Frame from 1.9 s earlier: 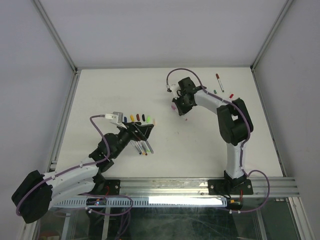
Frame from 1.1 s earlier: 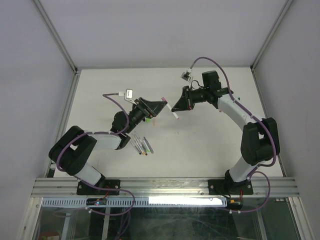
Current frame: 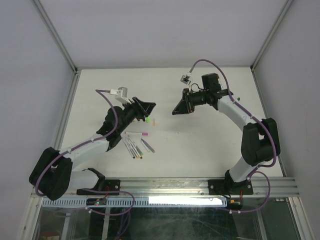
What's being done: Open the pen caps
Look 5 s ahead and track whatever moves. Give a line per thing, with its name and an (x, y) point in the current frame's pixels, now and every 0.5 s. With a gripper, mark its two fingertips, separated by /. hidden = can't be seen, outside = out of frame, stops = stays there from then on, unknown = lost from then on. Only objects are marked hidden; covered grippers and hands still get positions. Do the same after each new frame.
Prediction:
white pen with pink ends: (135, 133) (135, 133) (135, 133) (135, 133) (140, 132) (151, 131) (175, 132) (188, 129) (187, 129) (184, 128) (182, 125)
pink pen cap: (145, 134) (145, 134) (145, 134) (145, 134) (149, 133) (160, 133) (184, 135) (196, 134) (196, 134) (191, 134) (188, 132)
robot's left gripper: (149, 104)/(154, 103) (122, 134)/(129, 129) (114, 146)/(123, 138) (112, 151)/(121, 143) (112, 151)/(120, 143) (114, 150)/(122, 142) (121, 142)/(129, 135) (135, 128)/(143, 124) (144, 125)/(153, 123) (161, 129)/(171, 128) (172, 132)/(180, 129)
robot's right gripper: (172, 113)/(172, 112) (165, 124)/(165, 122) (146, 136)/(147, 128) (131, 136)/(132, 129) (137, 133)/(137, 132) (150, 132)/(151, 131) (176, 133)/(176, 132) (188, 130)/(189, 129) (188, 130)/(188, 130) (184, 129)/(184, 129) (181, 125)/(181, 125)

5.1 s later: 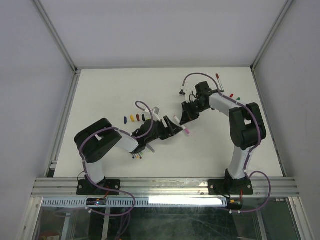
white pen with pink ends: (181, 124) (179, 123) (179, 125) (177, 125) (178, 134) (179, 144) (180, 147) (183, 148) (183, 145) (180, 139) (180, 132)
pink pen cap: (187, 131) (184, 131) (182, 134) (178, 135) (174, 145) (173, 153) (173, 155) (174, 154) (173, 148) (169, 138) (170, 127)
robot's left gripper: (174, 132)/(182, 129) (181, 130)/(187, 127) (184, 129)/(185, 129) (180, 130)/(182, 130) (178, 142)/(179, 143) (180, 151)/(181, 152) (180, 153)/(181, 154) (174, 152)/(177, 155) (165, 133)/(170, 139) (157, 127)/(161, 133) (151, 122)/(154, 125)
robot's right gripper: (181, 124)/(181, 124) (179, 123)/(179, 123) (179, 124)/(179, 124) (185, 119)/(187, 118) (192, 134)/(191, 121) (185, 147)/(179, 135) (183, 147)/(180, 143) (183, 146)/(183, 146) (185, 147)/(185, 146) (181, 142)/(181, 141) (182, 135)/(182, 134)

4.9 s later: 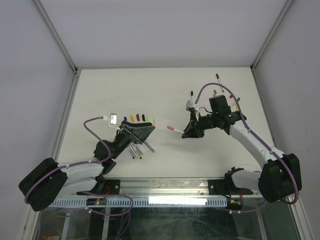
white pen with pink ends: (181, 132) (179, 129) (179, 127) (180, 127) (180, 128) (177, 130) (175, 132) (171, 136) (165, 140) stops
pink pen cap: (170, 128) (170, 123) (170, 122) (170, 121) (168, 120) (154, 112) (140, 104) (132, 104) (134, 117) (135, 121) (142, 124)
robot's left gripper: (151, 123)/(154, 126) (154, 121)/(158, 122) (158, 120)/(164, 119) (168, 118)/(172, 117) (170, 116)/(171, 116) (163, 109)/(164, 109) (132, 94)/(132, 94) (132, 99)/(132, 99) (132, 115)/(133, 114) (134, 118)/(135, 117) (139, 120)/(140, 120)
robot's right gripper: (182, 136)/(182, 135) (180, 133)/(181, 132) (180, 132)/(180, 131) (179, 131)/(180, 131) (180, 131)/(180, 131) (175, 125)/(175, 124) (174, 135)/(174, 135) (170, 141)/(171, 141) (166, 141)/(167, 141) (164, 141)/(166, 140) (165, 140)/(168, 137)

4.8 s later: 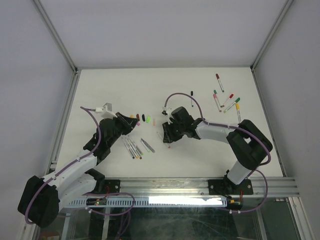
pink pen cap: (138, 123) (152, 126) (164, 125) hidden hidden hidden (158, 121) stops
robot's left gripper: (137, 119)/(137, 119) (151, 122)/(151, 122) (164, 122)/(165, 121) (162, 121)/(163, 121) (158, 120)/(160, 120) (157, 118)/(159, 118) (155, 109)/(159, 109) (137, 117)/(153, 119) (134, 124)/(149, 127) stops
robot's right gripper: (164, 141)/(167, 139) (173, 131)/(176, 128) (183, 129)/(186, 125) (186, 127)/(188, 124) (186, 127)/(189, 123) (187, 126)/(190, 123) (188, 125)/(191, 121) (191, 113)/(200, 106) (188, 93)/(198, 89) (186, 98)/(198, 96) (187, 98)/(195, 97)

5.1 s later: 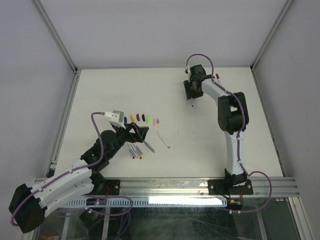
white pen with black ends: (192, 100) (192, 99) (193, 103) (194, 108) (193, 112) (189, 116) (183, 112) (179, 112) (177, 113) (175, 115) (174, 114)
black pen cap: hidden hidden hidden hidden (188, 107) (184, 110) (178, 105) (174, 106) (172, 106) (170, 108) (162, 97)
robot's left gripper: (133, 124)/(148, 127) (133, 124)/(148, 127) (135, 124)/(149, 127) (139, 124)/(151, 127) (142, 124)/(154, 126) (157, 118)/(166, 116) (165, 109)/(172, 104) (171, 104)/(176, 100) (173, 105)/(175, 103) (172, 106)/(173, 105) (172, 100)/(173, 100)
robot's right gripper: (188, 99)/(194, 98) (192, 98)/(192, 98) (193, 105)/(193, 105) (192, 110)/(193, 110) (192, 111)/(192, 111) (188, 115)/(188, 115) (181, 110)/(181, 110) (177, 111)/(177, 111) (176, 112)/(176, 112) (174, 114)/(177, 111) (173, 115)/(174, 113)

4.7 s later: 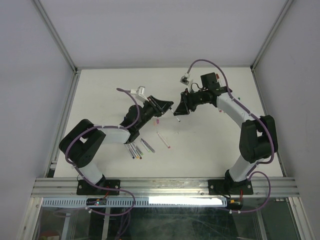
white pen with black ends: (174, 114) (173, 114) (172, 118) (172, 135) (172, 135) (167, 138) stops
black pen cap: (170, 107) (157, 88) (144, 75) (135, 92) (135, 112) (144, 119) (159, 122) (174, 124) (171, 125) (167, 125) (163, 126)
robot's left gripper: (172, 102)/(173, 102) (171, 99)/(172, 99) (138, 59)/(139, 58) (136, 91)/(137, 91) (136, 107)/(137, 106) (144, 112)/(145, 112) (159, 120)/(160, 120) (171, 121)/(173, 121) (166, 122)/(167, 122) (162, 122)/(165, 123) (165, 119)/(169, 120)
robot's right gripper: (174, 114)/(177, 111) (171, 115)/(171, 115) (169, 119)/(169, 119) (171, 138)/(171, 138) (171, 137)/(172, 136) (170, 137)/(173, 136) (177, 123)/(179, 122) (192, 111)/(194, 110) (195, 110)/(197, 109) (195, 110)/(198, 109) (198, 110)/(201, 109)

